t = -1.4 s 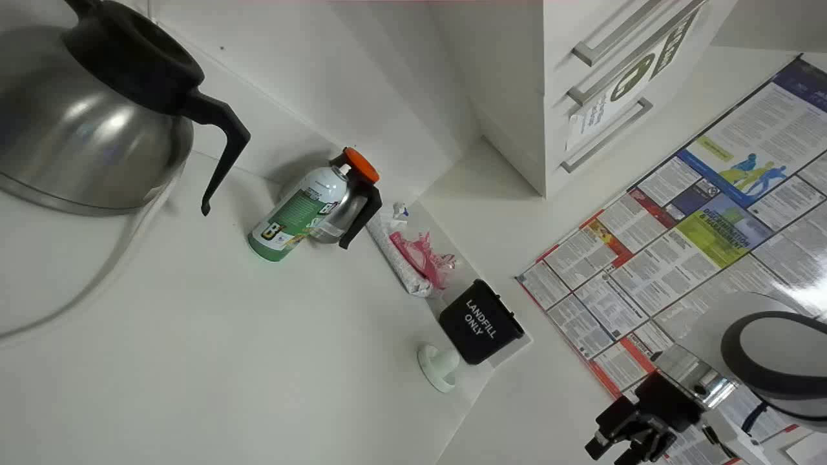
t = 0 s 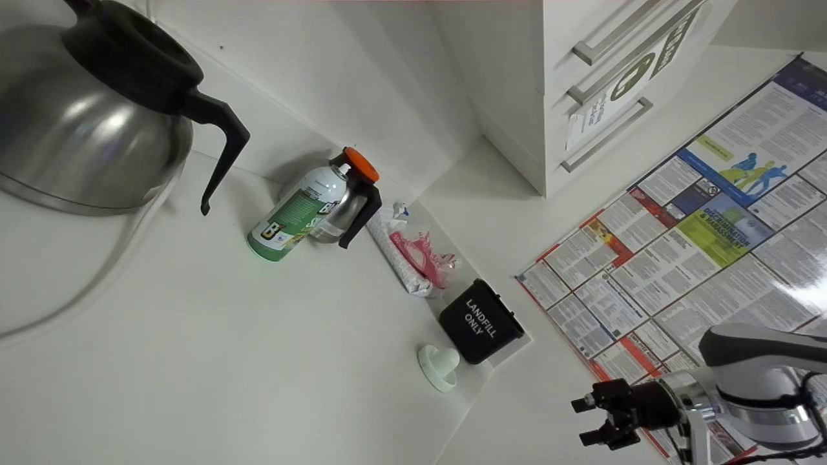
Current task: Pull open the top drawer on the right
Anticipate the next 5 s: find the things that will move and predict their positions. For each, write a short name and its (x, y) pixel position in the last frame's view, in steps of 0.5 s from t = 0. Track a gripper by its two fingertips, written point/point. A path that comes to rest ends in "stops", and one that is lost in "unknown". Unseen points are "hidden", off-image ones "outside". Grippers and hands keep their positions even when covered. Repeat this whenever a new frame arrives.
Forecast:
black two-finger gripper: (572, 406)/(580, 439) (533, 401)/(534, 435) (525, 394)/(524, 428) (518, 399)/(509, 436) (506, 414)/(488, 448) (488, 421)/(465, 452) (467, 420)/(444, 452) (459, 424)/(440, 452) (454, 428)/(438, 451) (450, 437)/(440, 451) outside

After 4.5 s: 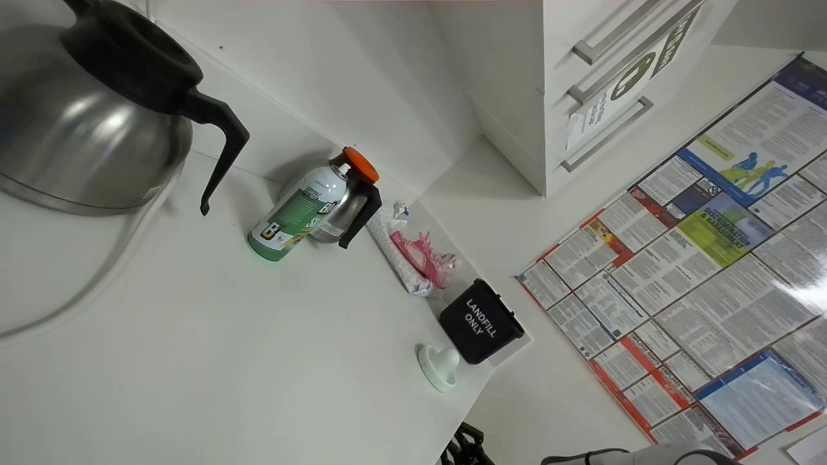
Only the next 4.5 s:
white wooden drawer: hidden (463, 438) (473, 444) (480, 450) stops
black two-finger gripper: (450, 438)/(441, 451) outside outside outside outside outside outside outside outside (597, 452)/(602, 464)

